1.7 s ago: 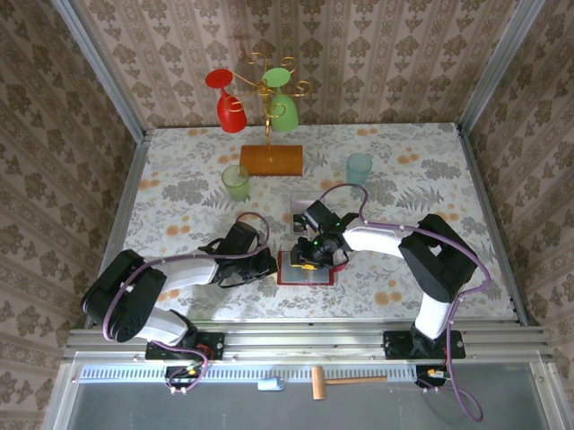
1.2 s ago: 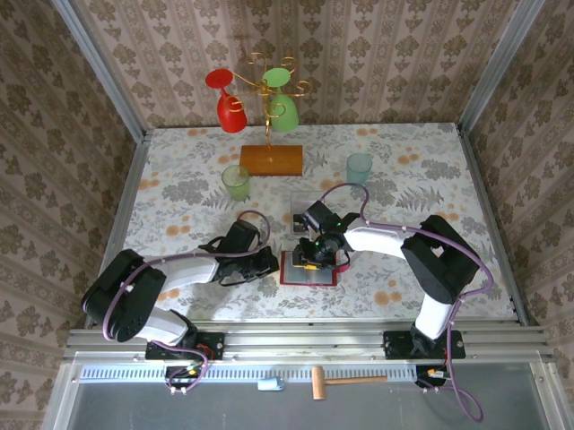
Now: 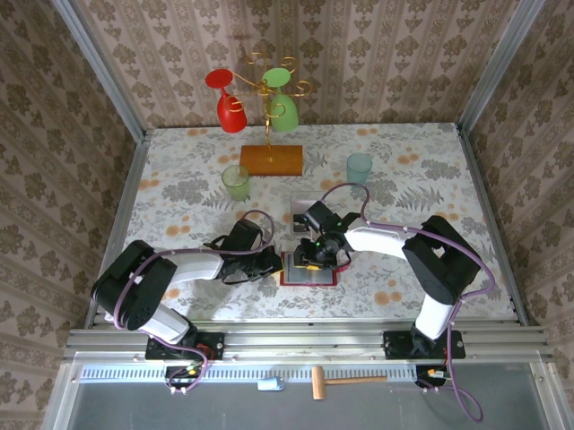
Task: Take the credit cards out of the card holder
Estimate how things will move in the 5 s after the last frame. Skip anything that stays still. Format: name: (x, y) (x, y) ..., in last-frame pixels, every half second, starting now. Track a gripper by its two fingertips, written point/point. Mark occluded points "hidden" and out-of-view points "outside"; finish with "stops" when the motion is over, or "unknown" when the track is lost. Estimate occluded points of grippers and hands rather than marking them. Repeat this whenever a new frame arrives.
robot's left gripper: (282, 268)/(282, 268) (280, 267)/(280, 266) (283, 264)/(289, 262) (286, 262)/(292, 258) (287, 264)/(293, 260) (289, 265)/(292, 263) (289, 266)/(293, 263) (295, 260)/(301, 257) (311, 258)/(318, 255) (317, 263)/(325, 259) (319, 261)/(328, 257)
robot's right gripper: (298, 265)/(307, 267) (299, 266)/(308, 268) (299, 266)/(307, 268) (300, 266)/(307, 268) (301, 265)/(307, 268) (301, 265)/(307, 267) (306, 258)/(315, 261) (318, 254)/(327, 257) (330, 246)/(338, 250) (334, 243)/(343, 247) (334, 243)/(344, 247)

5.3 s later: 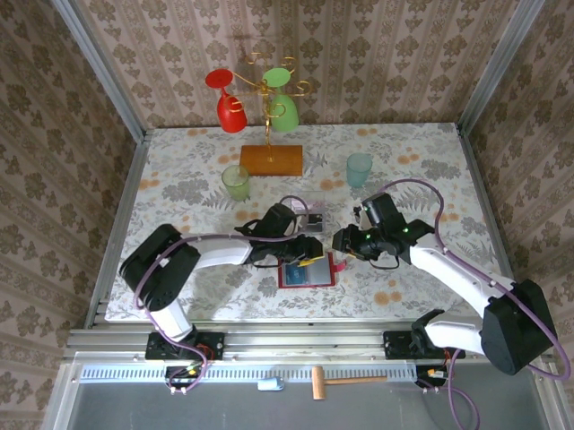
robot's left gripper: (315, 259)/(324, 254) (297, 257)/(303, 253) (290, 265)/(294, 263) (288, 268)/(292, 266) (289, 268)/(292, 266) (290, 269)/(293, 268) (290, 269)/(293, 268) (290, 269)/(293, 268) (288, 271)/(291, 270) (287, 272)/(289, 271) (282, 271)/(284, 270)
robot's right gripper: (333, 245)/(342, 249) (321, 256)/(328, 258) (305, 263)/(310, 264) (305, 268)/(310, 269) (308, 267)/(313, 269) (302, 264)/(307, 266) (300, 265)/(305, 267) (302, 267)/(308, 269) (304, 267)/(310, 269) stops

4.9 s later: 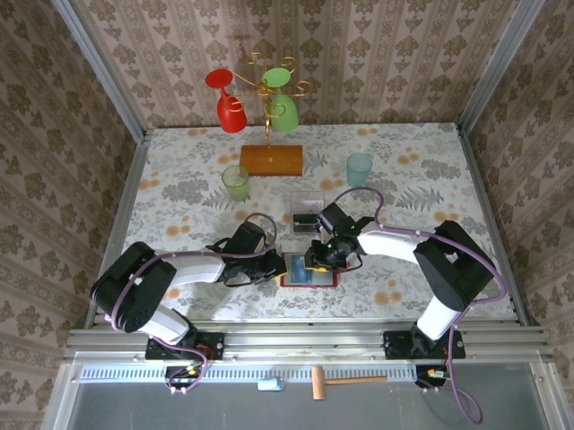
blue credit card: (301, 269) (296, 269) (296, 269) (297, 269) (297, 269) (298, 269) (298, 269) (298, 269) (299, 269) (304, 268) (313, 261)
robot's right gripper: (307, 266)/(314, 268) (303, 262)/(309, 263) (298, 264)/(304, 266) (296, 270)/(303, 272) (298, 268)/(305, 270) (301, 265)/(308, 267) (305, 266)/(311, 268) (304, 268)/(309, 270) (304, 269)/(306, 270) (310, 266)/(311, 266) (321, 264)/(321, 264)

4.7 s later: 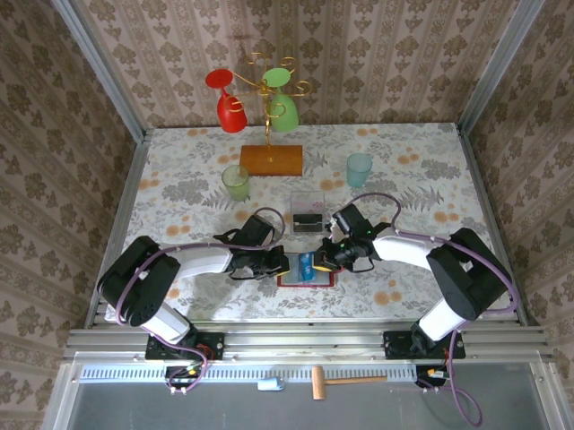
blue credit card: (308, 267) (317, 256) (326, 246) (326, 229) (315, 209) (311, 195) stops
robot's left gripper: (288, 269)/(288, 269) (286, 270)/(286, 270) (278, 257)/(278, 257) (264, 259)/(265, 259) (260, 260)/(260, 259) stops
robot's right gripper: (314, 265)/(315, 265) (325, 265)/(325, 265) (330, 245)/(330, 245) (329, 226)/(329, 226) (318, 205)/(318, 205) (313, 187)/(313, 187) (313, 186)/(313, 186) (312, 193)/(312, 193) (309, 189)/(310, 183) stops

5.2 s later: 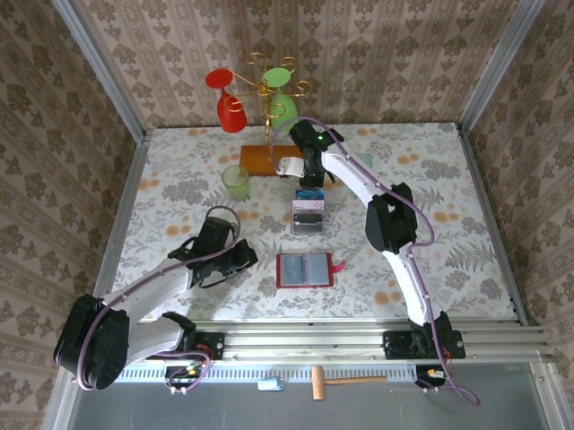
robot's left gripper: (256, 259)/(256, 259) (261, 260)/(261, 260) (269, 261)/(269, 261) (273, 262)/(273, 261) (281, 265)/(281, 265) (279, 268)/(279, 268) stops
robot's right gripper: (309, 185)/(310, 179) (311, 191)/(312, 184) (307, 209)/(312, 204) (299, 232)/(304, 232) (302, 247)/(306, 248) (301, 251)/(307, 253) (299, 258)/(306, 260) (293, 265)/(302, 267) (288, 266)/(297, 269) stops

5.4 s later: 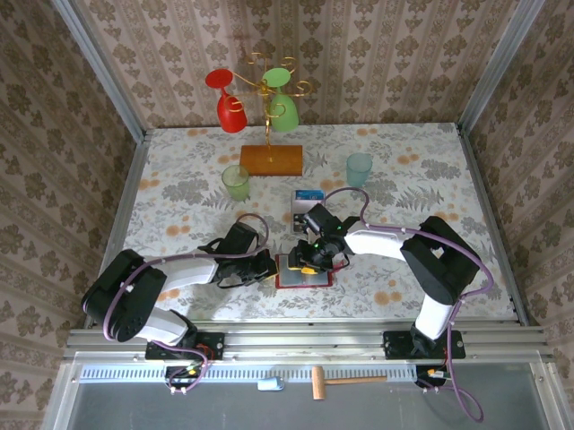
robot's left gripper: (276, 272)/(276, 272) (275, 272)/(276, 272) (275, 272)/(275, 272) (275, 271)/(275, 271) (274, 271)/(275, 271) (276, 264)/(276, 264) (282, 263)/(285, 261) (282, 267)/(286, 264) stops

